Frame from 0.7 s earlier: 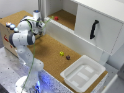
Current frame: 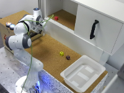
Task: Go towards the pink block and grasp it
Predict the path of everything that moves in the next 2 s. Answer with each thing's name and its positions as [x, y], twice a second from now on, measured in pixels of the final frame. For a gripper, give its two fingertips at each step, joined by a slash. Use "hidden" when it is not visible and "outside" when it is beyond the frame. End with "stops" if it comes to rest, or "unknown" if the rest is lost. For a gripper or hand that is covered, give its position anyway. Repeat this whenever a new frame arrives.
gripper: [42, 34]/[42, 29] [46, 28]/[45, 23] [50, 24]/[50, 19] [54, 20]/[52, 15] [55, 19]/[54, 14]

